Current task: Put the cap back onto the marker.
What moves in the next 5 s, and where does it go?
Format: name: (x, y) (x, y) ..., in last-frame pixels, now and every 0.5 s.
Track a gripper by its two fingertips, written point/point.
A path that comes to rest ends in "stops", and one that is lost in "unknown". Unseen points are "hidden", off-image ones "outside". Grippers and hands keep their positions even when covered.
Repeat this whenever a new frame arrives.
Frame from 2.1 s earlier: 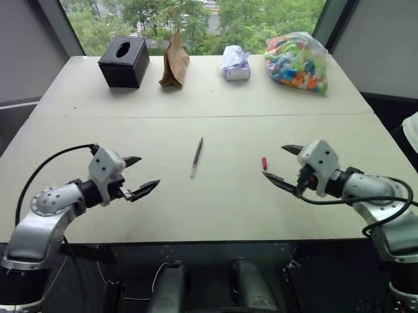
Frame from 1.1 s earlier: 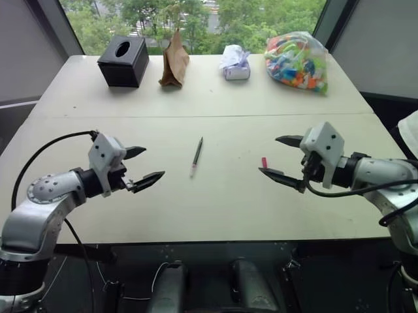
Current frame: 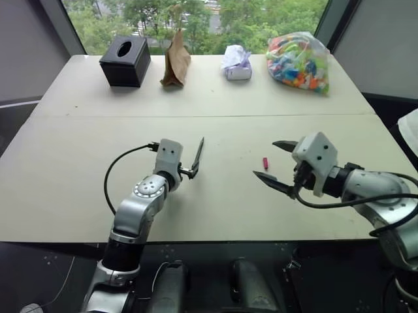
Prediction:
black marker: (197, 157) (197, 157) (202, 158) (198, 157) (193, 155) (190, 185) (161, 194) (146, 169) (157, 155) (160, 154) (173, 153)
red marker cap: (265, 163) (265, 163) (270, 165) (271, 166) (272, 166) (270, 166) (268, 164) (265, 164) (262, 163) (254, 161) (248, 157)
left gripper: (172, 155)/(199, 161) (180, 160)/(206, 164) (187, 154)/(212, 157) (190, 153)/(205, 156) (192, 152)/(196, 154) (189, 184)/(192, 187) (158, 192)/(161, 197) (144, 169)/(147, 172) (155, 154)/(158, 158) (159, 154)/(161, 158) (172, 152)/(174, 157)
right gripper: (272, 143)/(253, 171) (274, 142)/(254, 169) (276, 137)/(255, 166) (277, 135)/(257, 164) (278, 133)/(257, 162) (270, 143)/(249, 164) (279, 155)/(257, 166) (279, 159)/(255, 166) (272, 162)/(252, 167) (257, 161)/(253, 164) (251, 155)/(248, 160)

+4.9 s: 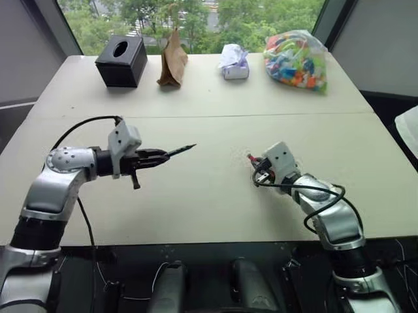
black marker: (170, 154) (187, 151) (190, 151) (191, 153) (192, 154) (196, 155) (200, 163) (201, 163) (201, 160) (186, 161) (152, 163)
red marker cap: (252, 159) (233, 149) (229, 151) (231, 148) (230, 148) (228, 152) (228, 162) (228, 162) (228, 159) (211, 157) (171, 154)
left gripper: (168, 153)/(170, 157) (185, 149)/(187, 154) (188, 149)/(190, 154) (189, 151)/(191, 155) (190, 152)/(191, 156) (193, 154)/(195, 158) (197, 161)/(198, 166) (197, 160)/(198, 166) (197, 158)/(198, 164) (182, 160)/(183, 165) (149, 163)/(152, 168)
right gripper: (255, 158)/(251, 162) (234, 146)/(233, 152) (231, 148)/(229, 154) (232, 145)/(230, 151) (231, 145)/(229, 151) (230, 149)/(228, 154) (230, 158)/(229, 165) (230, 158)/(230, 165) (230, 156)/(230, 163) (234, 147)/(233, 163) (240, 133)/(235, 162)

